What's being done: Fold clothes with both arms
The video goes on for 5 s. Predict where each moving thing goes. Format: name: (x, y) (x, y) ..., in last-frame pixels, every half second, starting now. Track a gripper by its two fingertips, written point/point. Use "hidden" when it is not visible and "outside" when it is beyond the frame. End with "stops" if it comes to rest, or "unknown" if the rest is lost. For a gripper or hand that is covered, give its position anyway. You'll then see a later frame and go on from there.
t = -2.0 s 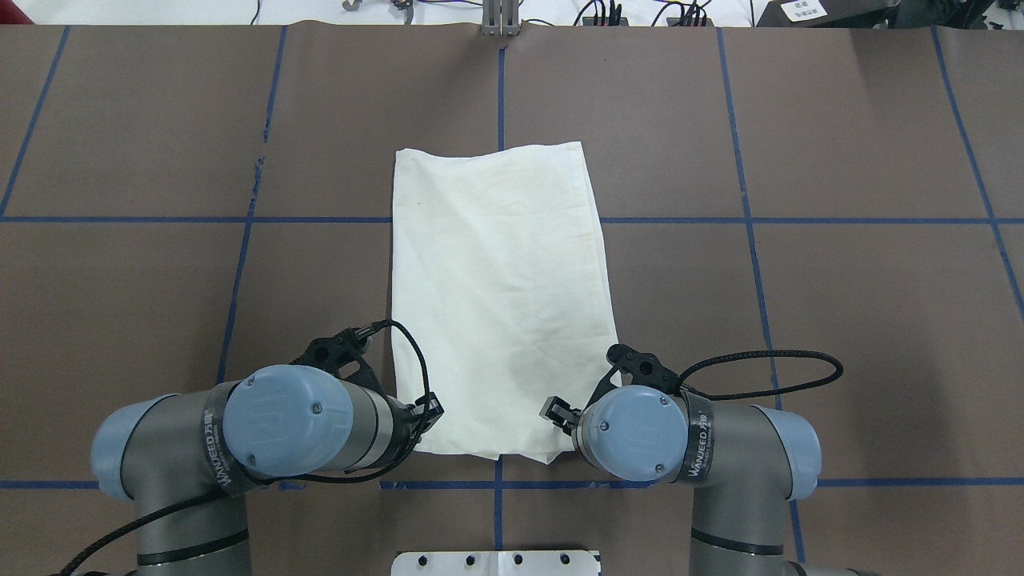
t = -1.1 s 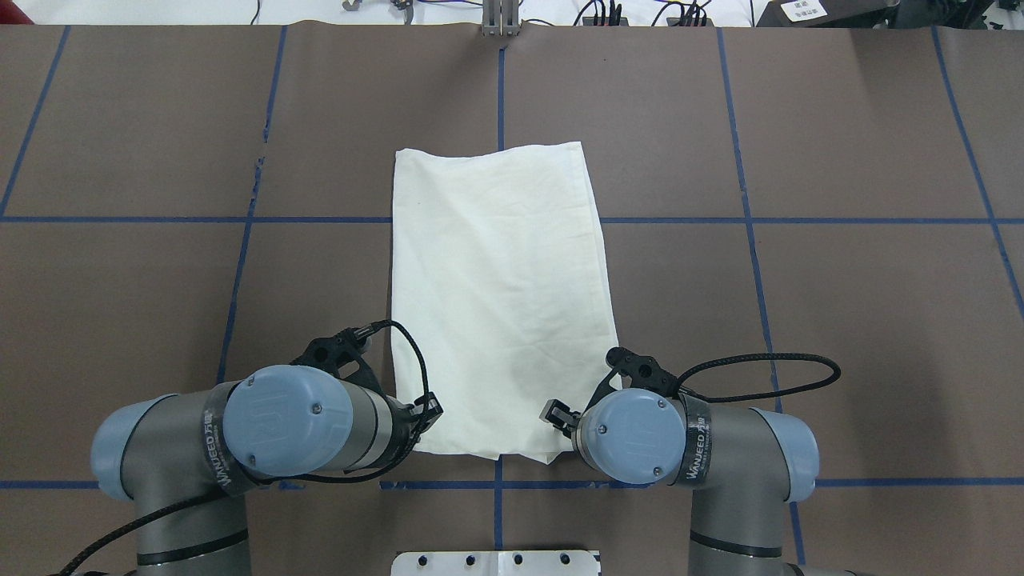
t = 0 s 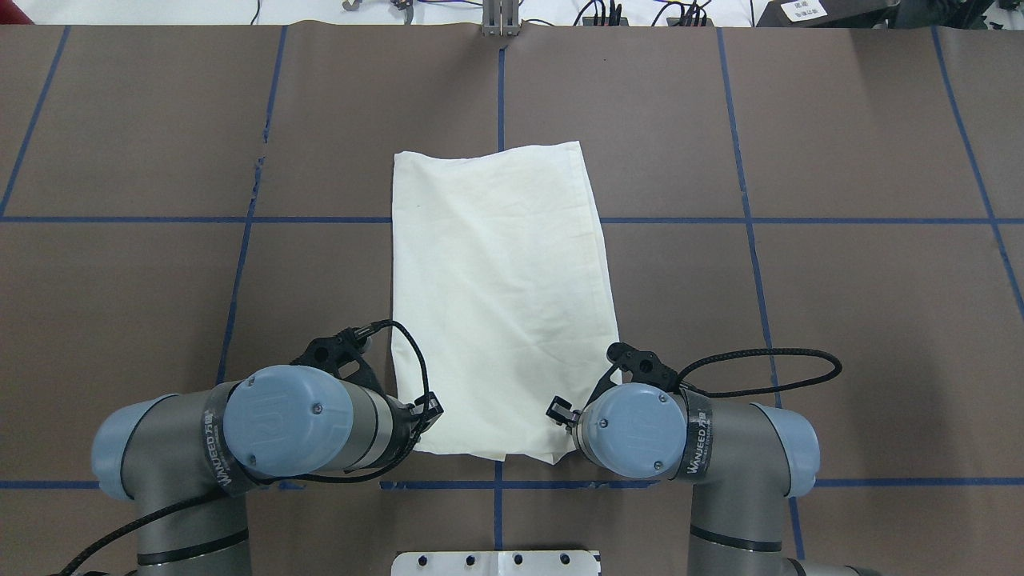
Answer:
white cloth garment: (501, 302) (501, 302) (501, 302) (492, 343) (486, 381) (478, 340) (484, 306) (481, 281) (478, 268) (478, 257) (481, 252)
robot's left gripper: (411, 434)/(413, 433) (412, 434)/(414, 433) (410, 434)/(412, 433) (405, 478)/(406, 477) (398, 522)/(400, 521) (387, 419)/(389, 418) (386, 297)/(388, 296) (390, 246)/(391, 245) (381, 231)/(382, 230) (369, 231)/(379, 226) (327, 203)/(372, 178)
robot's right gripper: (574, 425)/(606, 444) (580, 423)/(582, 424) (574, 416)/(576, 417) (580, 444)/(583, 446) (577, 474)/(580, 476) (564, 365)/(567, 367) (532, 268)/(535, 269) (527, 227)/(529, 229) (520, 197)/(522, 199) (518, 182)/(524, 187) (507, 128)/(548, 160)

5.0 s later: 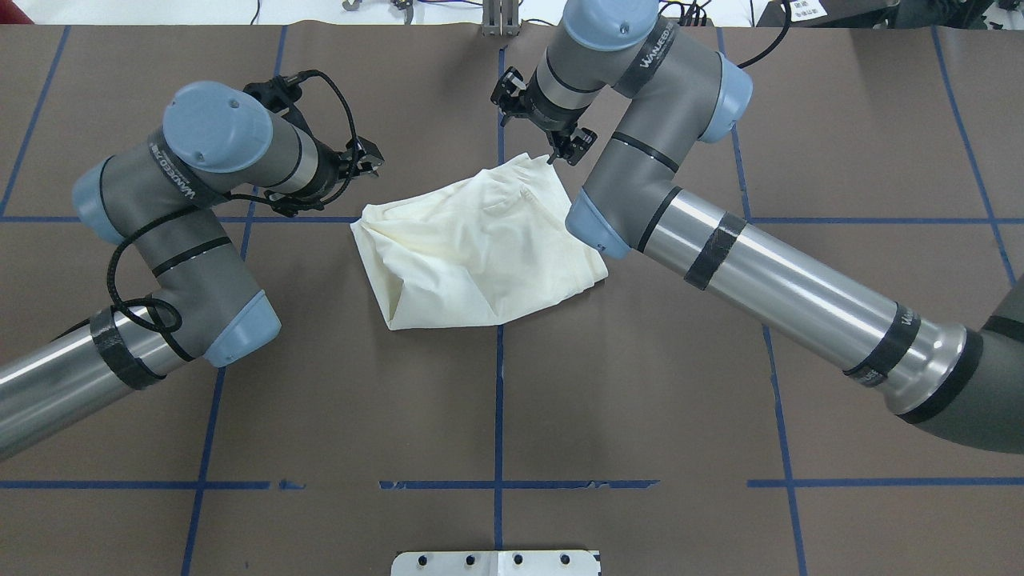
robot's left gripper: (325, 201)/(372, 174) (360, 231)/(406, 200) (390, 281)/(433, 247) (403, 304)/(446, 270) (429, 339)/(472, 307) (452, 397)/(498, 370) (422, 403)/(469, 377) (260, 340)/(312, 323) outside/(65, 230) outside outside
robot's right gripper: (507, 125)/(550, 158) (528, 103)/(580, 136) (564, 84)/(621, 114) (573, 82)/(629, 111) (577, 77)/(634, 107) (586, 65)/(643, 96) (611, 73)/(669, 100) (743, 115)/(808, 127) (949, 159)/(1019, 149) outside outside

